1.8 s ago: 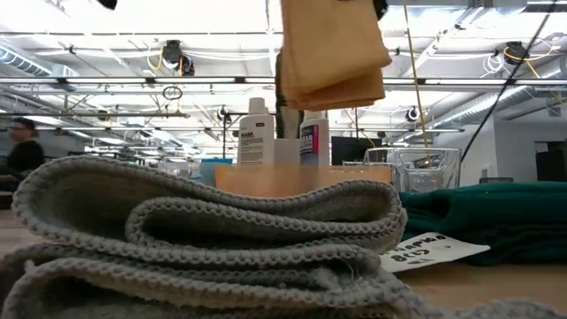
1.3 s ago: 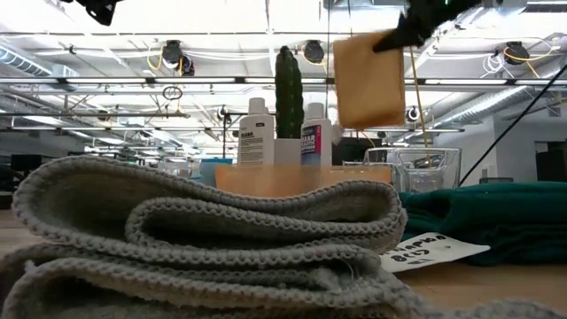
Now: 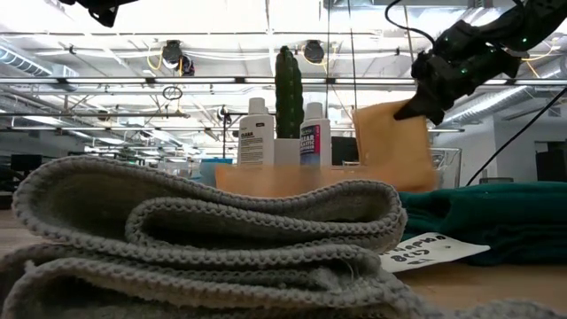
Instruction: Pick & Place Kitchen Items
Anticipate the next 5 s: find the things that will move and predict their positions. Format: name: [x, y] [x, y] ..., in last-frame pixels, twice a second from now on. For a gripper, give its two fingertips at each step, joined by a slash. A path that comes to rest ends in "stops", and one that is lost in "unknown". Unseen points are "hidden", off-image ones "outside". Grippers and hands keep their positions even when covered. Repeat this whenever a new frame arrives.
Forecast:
folded yellow cloth: [396, 150] [401, 150] [395, 159] [387, 168] [377, 162] [385, 172] [392, 179] [397, 180] [401, 184] [406, 189] [407, 190]
robot's right gripper: [398, 115]/[398, 115] [403, 106]/[403, 106] [401, 140]/[401, 140] [384, 143]/[384, 143] [379, 126]/[379, 126] [382, 140]/[382, 140] [397, 156]/[397, 156] [409, 163]/[411, 167] [404, 135]/[410, 146] [382, 109]/[386, 117] [402, 175]/[402, 175]

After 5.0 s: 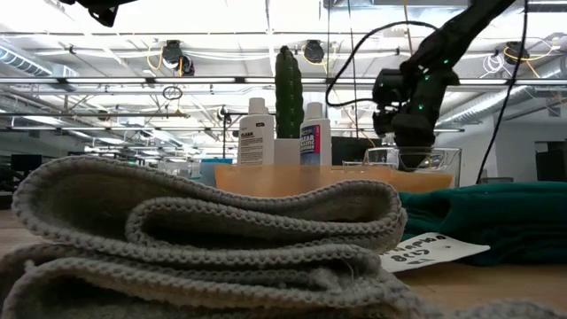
robot's left gripper: outside outside outside outside outside outside [218, 100]/[215, 93] [204, 204]/[190, 163] [217, 225]/[200, 183] [221, 201]/[211, 169] [205, 227]/[188, 187]
robot's right gripper: [402, 175]/[402, 175] [401, 182]/[401, 182] [384, 114]/[384, 114] [380, 5]/[380, 5] [421, 21]/[421, 21] stops

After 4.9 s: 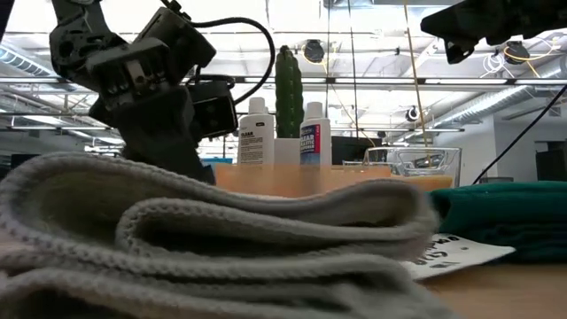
gray waffle towel: [211, 253] [211, 247] [211, 240] [291, 151] [296, 144] [297, 142] [297, 141] [293, 112] [309, 99] [339, 107] [369, 115]
robot's left gripper: [207, 226]/[190, 184] [202, 226]/[194, 206] [214, 185]/[213, 184] [269, 73]/[268, 72] [271, 65]/[271, 64] [271, 63]/[271, 63] [273, 64]/[273, 63] [285, 49]/[284, 47] outside outside [262, 12]/[261, 8]
robot's right gripper: [421, 23]/[421, 23] [422, 23]/[422, 23] [420, 23]/[420, 23] [401, 11]/[401, 11] [355, 12]/[348, 39] [312, 41]/[305, 66] [308, 63]/[305, 76] [315, 42]/[314, 42] outside outside [385, 49]/[385, 49]

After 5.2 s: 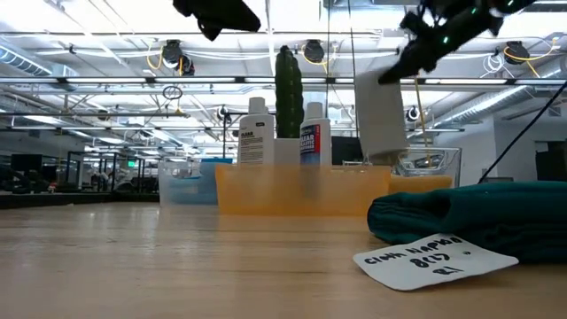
gray waffle towel: [381, 118] [372, 136] [376, 146] [386, 150] [397, 146] [402, 151] [407, 156] [411, 160] [410, 168] stops
robot's left gripper: [258, 26]/[258, 23] [257, 45]/[257, 43] [257, 47]/[256, 45] [257, 47]/[257, 45] [257, 47]/[257, 45] [257, 47]/[257, 45] [257, 47]/[257, 45] [260, 43]/[260, 41] stops
robot's right gripper: [384, 77]/[384, 77] [373, 111]/[373, 111] [381, 122]/[381, 122] [392, 116]/[392, 116] [405, 120]/[405, 120] [409, 144]/[409, 144] [406, 129]/[408, 138] [410, 139]/[417, 146] [403, 175]/[404, 176] [392, 160]/[392, 160] [402, 146]/[402, 146]

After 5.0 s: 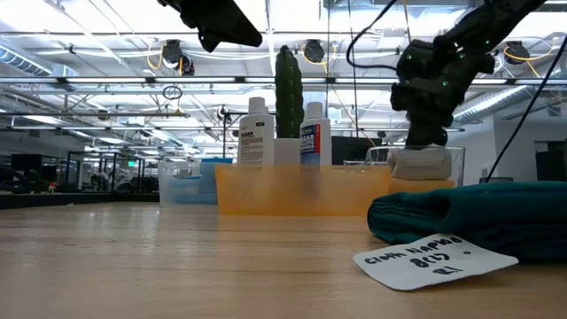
robot's left gripper: [260, 43]/[260, 40] [260, 43]/[260, 40] [260, 43]/[260, 40] [260, 43]/[260, 40] [261, 42]/[261, 39] [261, 42]/[261, 39] [259, 37]/[259, 34] [189, 14]/[187, 11] [141, 38]/[139, 36] [133, 62]/[131, 60] [139, 77]/[137, 75]
robot's right gripper: [404, 148]/[404, 148] [407, 183]/[407, 183] [400, 166]/[400, 166] [398, 178]/[398, 178] [391, 171]/[391, 171] [375, 91]/[375, 91] [391, 53]/[391, 53] [402, 43]/[402, 43] [399, 35]/[399, 35] stops

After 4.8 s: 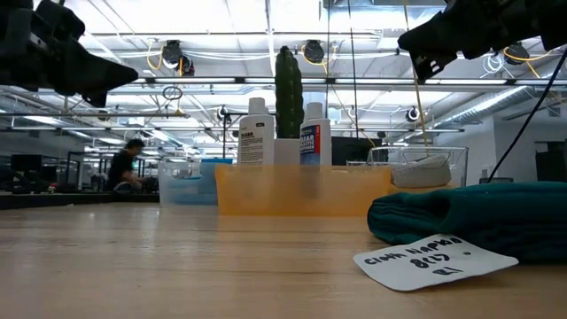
green cloth napkin with tag: [496, 222] [496, 222] [496, 222] [496, 222] [466, 217] [456, 216] [460, 217] [458, 211] [434, 174] [410, 137] [377, 90]
robot's right gripper: [399, 35]/[399, 35] [392, 19]/[392, 19] outside/[382, 10] [496, 109]/[451, 132] [448, 176]/[428, 185] [377, 90]/[365, 115] [400, 173]/[394, 182] [422, 206]/[415, 214] [423, 212]/[422, 212] [397, 103]/[397, 103] [367, 36]/[367, 36]

